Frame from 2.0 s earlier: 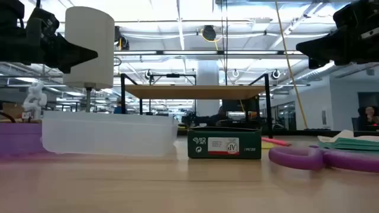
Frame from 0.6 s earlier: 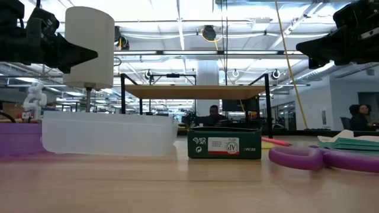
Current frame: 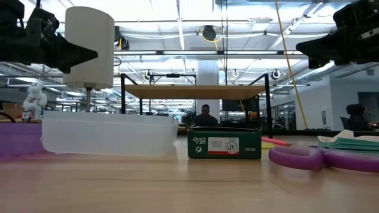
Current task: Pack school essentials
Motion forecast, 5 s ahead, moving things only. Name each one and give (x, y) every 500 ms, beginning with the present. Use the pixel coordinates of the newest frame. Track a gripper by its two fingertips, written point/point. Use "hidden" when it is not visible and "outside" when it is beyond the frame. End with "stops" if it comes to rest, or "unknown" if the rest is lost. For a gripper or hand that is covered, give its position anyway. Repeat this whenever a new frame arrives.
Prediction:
robot's left gripper: (98, 54)/(97, 54) (98, 55)/(97, 54) (98, 55)/(97, 54) (98, 55)/(97, 54) (98, 54)/(97, 54) (98, 54)/(97, 54) (98, 55)/(97, 54) (98, 55)/(97, 54) (98, 55)/(97, 54) (98, 54)/(97, 54) (95, 31)/(95, 31)
robot's right gripper: (298, 64)/(298, 64) (298, 64)/(298, 64) (298, 64)/(298, 64) (298, 64)/(298, 64) (300, 41)/(300, 41) (287, 2)/(287, 2) outside outside outside outside outside

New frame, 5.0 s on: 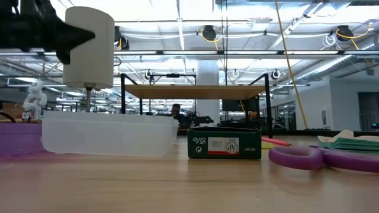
robot's left gripper: (95, 31)/(95, 31) outside outside outside outside outside outside outside stops
robot's right gripper: outside outside outside outside outside (244, 44)/(246, 45) (262, 96)/(276, 99) (265, 131)/(284, 135) (270, 142)/(285, 146) (270, 145)/(281, 147) (279, 152)/(283, 152)

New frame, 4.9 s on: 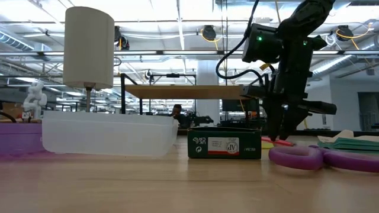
pink pencil: (274, 141) (277, 141) (274, 138) (251, 101) (241, 55) (246, 1) hidden hidden hidden hidden hidden
robot's right gripper: (277, 151)/(283, 152) (282, 153)/(283, 153) (271, 143)/(271, 143) (239, 120)/(239, 120) (232, 58)/(233, 58) outside outside outside outside outside outside

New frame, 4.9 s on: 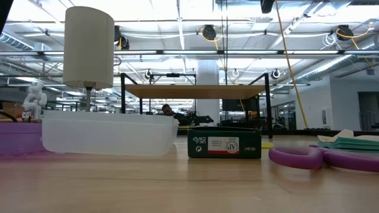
pink pencil: hidden hidden hidden hidden hidden hidden (124, 109) (121, 125) (121, 115) hidden hidden
robot's left gripper: outside outside outside outside outside (149, 42)/(150, 41) (141, 104)/(143, 103) (139, 116)/(141, 115) (132, 116)/(147, 110) (123, 94)/(137, 88) (121, 69)/(133, 61)
robot's right gripper: outside outside outside outside/(240, 2) outside/(258, 7) outside/(261, 7) outside/(270, 21) outside/(269, 26) outside/(270, 25) outside/(278, 31) outside/(289, 38)

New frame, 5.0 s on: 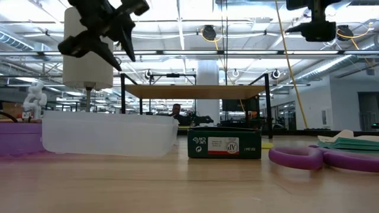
robot's left gripper: (121, 69)/(133, 61) (122, 58)/(133, 48) (117, 53)/(127, 41) (113, 28)/(120, 13) (109, 25)/(116, 11) (106, 30)/(113, 16) (106, 30)/(113, 16) (106, 30)/(113, 16) (108, 30)/(115, 17) stops
robot's right gripper: outside/(289, 38) (296, 15)/(320, 52) (270, 35)/(295, 65) (234, 40)/(256, 71) (206, 50)/(230, 75) (188, 70)/(212, 95) (201, 120)/(232, 136) (215, 133)/(246, 142) (221, 146)/(250, 149) (230, 154)/(253, 155) (237, 155)/(256, 156)

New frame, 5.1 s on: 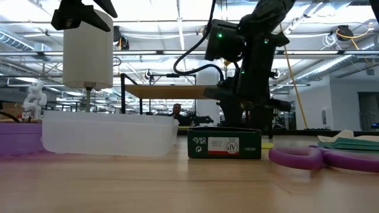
orange pencil: hidden hidden (240, 141) (230, 122) (227, 70) (238, 15) hidden hidden hidden hidden hidden
yellow sticky note pad: (258, 145) (272, 145) (281, 144) stops
robot's left gripper: (109, 31)/(116, 18) (110, 31)/(116, 18) (110, 31)/(116, 19) (93, 44)/(101, 34) (96, 37)/(105, 26) outside outside outside outside outside outside
robot's right gripper: (242, 160)/(259, 159) (252, 165)/(258, 164) (236, 157)/(237, 157) (210, 130)/(211, 130) (209, 74)/(209, 74) (220, 15)/(220, 16) outside outside outside outside outside

